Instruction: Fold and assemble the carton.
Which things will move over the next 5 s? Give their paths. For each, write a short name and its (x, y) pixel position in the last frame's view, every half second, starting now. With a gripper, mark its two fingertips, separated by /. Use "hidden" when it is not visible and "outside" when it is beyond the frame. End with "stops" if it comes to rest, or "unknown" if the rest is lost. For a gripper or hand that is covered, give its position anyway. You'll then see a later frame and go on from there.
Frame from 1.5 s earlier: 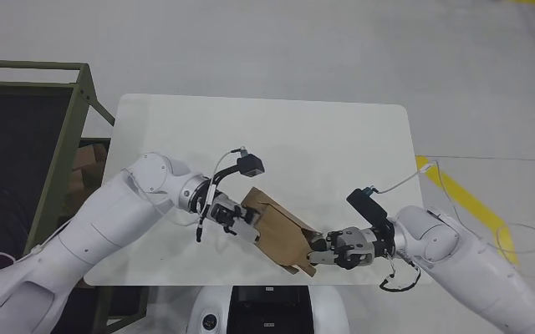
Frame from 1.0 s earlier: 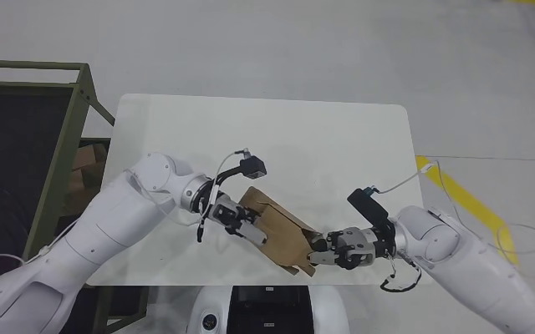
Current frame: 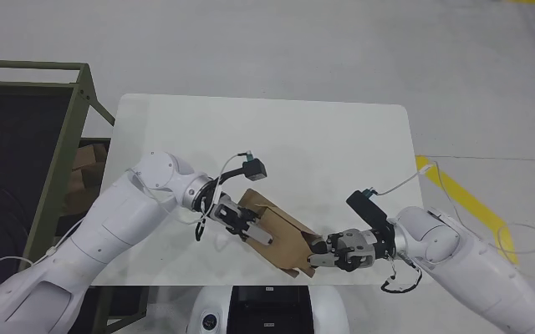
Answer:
brown cardboard carton: (278, 233) (278, 229) (278, 225) (276, 209) (270, 196) (270, 193) (269, 195) (268, 201) (269, 202) stops
robot's left gripper: (274, 239)/(269, 242) (273, 242)/(273, 243) (275, 238)/(275, 239) (275, 216)/(274, 216) (267, 202)/(267, 202) (263, 199)/(263, 199) (264, 199)/(264, 199) (260, 203)/(260, 203) (265, 204)/(265, 204) stops
robot's right gripper: (306, 260)/(306, 260) (306, 261)/(306, 261) (306, 260)/(306, 259) (332, 276)/(305, 228) (341, 271)/(314, 218) (346, 263)/(320, 212) (327, 290)/(316, 214) (325, 297)/(320, 217) (316, 306)/(302, 228) (315, 294)/(299, 222) (320, 314)/(296, 229)

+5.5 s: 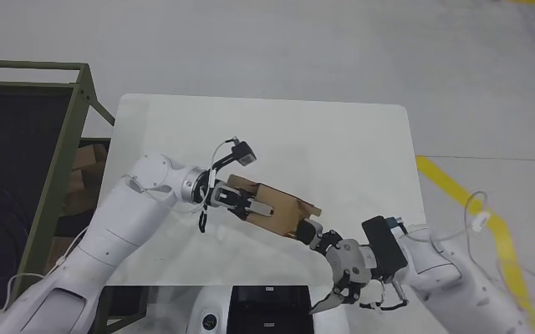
robot's right gripper: (313, 318)/(291, 231) (288, 310)/(279, 225) (267, 298)/(270, 218) (272, 286)/(276, 209) (273, 280)/(281, 205) (300, 269)/(318, 194) (294, 279)/(318, 207) (278, 279)/(307, 210) (275, 262)/(310, 198) (282, 243)/(304, 202) (285, 238)/(300, 210)

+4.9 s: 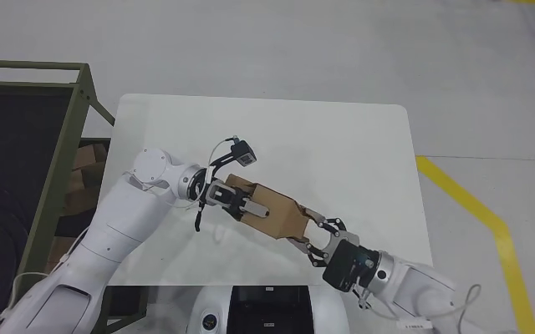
brown cardboard carton: (271, 210) (272, 212) (273, 213) (273, 214) (273, 216) (273, 216) (273, 215) (267, 206) (264, 201) (263, 197) (262, 195)
robot's left gripper: (269, 215)/(269, 215) (269, 216)/(269, 216) (269, 217)/(269, 217) (269, 218)/(269, 218) (270, 220)/(270, 220) (271, 221)/(270, 221) (270, 220)/(270, 220) (264, 209)/(264, 209) (260, 205)/(260, 204) (258, 201)/(258, 201) (259, 197)/(258, 197)
robot's right gripper: (284, 239)/(301, 209) (287, 234)/(297, 215) (285, 231)/(292, 217) (282, 227)/(286, 220) (275, 226)/(279, 219) (269, 224)/(273, 216) (268, 224)/(271, 216) (279, 226)/(284, 216) (295, 225)/(301, 215) (308, 233)/(328, 200) (300, 252)/(325, 199)

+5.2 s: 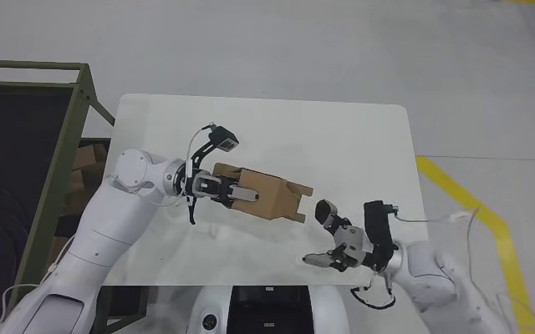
brown cardboard carton: (262, 194) (264, 196) (267, 199) (270, 201) (269, 202) (269, 202) (268, 202) (267, 202) stops
robot's left gripper: (259, 197)/(259, 197) (262, 201)/(262, 201) (266, 204)/(266, 204) (271, 207)/(270, 207) (273, 211)/(272, 211) (270, 210)/(270, 210) (267, 210)/(267, 210) stops
robot's right gripper: (304, 262)/(312, 206) (309, 236)/(308, 193) (306, 246)/(302, 198) (303, 246)/(302, 197) (301, 243)/(304, 195) (301, 238)/(307, 193) (307, 229)/(313, 189) (303, 225)/(309, 189) (295, 212)/(299, 196) (296, 215)/(299, 198) (293, 212)/(295, 202)

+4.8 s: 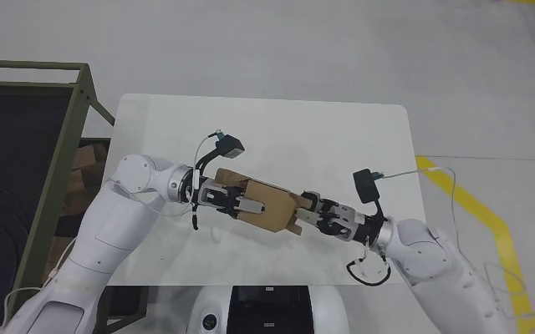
robot's right gripper: (294, 212)/(296, 201) (290, 214)/(292, 204) (284, 222)/(286, 208) (282, 225)/(283, 212) (280, 225)/(281, 210) (274, 225)/(275, 212) (271, 224)/(273, 211) (271, 222)/(273, 209) (288, 222)/(288, 208) (310, 245)/(307, 202) (315, 253)/(310, 198)

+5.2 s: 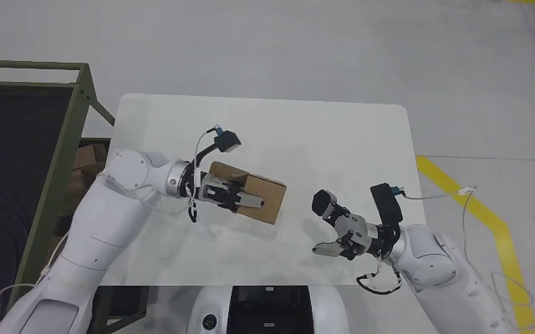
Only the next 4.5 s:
brown cardboard carton: (252, 194) (247, 201) (244, 203) (237, 194) (233, 191) (232, 191) (234, 192) stops
robot's left gripper: (264, 204)/(264, 204) (259, 220)/(259, 220) (255, 223)/(255, 223) (248, 212)/(248, 212) (240, 213)/(240, 213) (234, 213)/(234, 213) (238, 213)/(238, 214) (241, 212)/(241, 213) (240, 205)/(238, 218) (240, 195)/(237, 227)

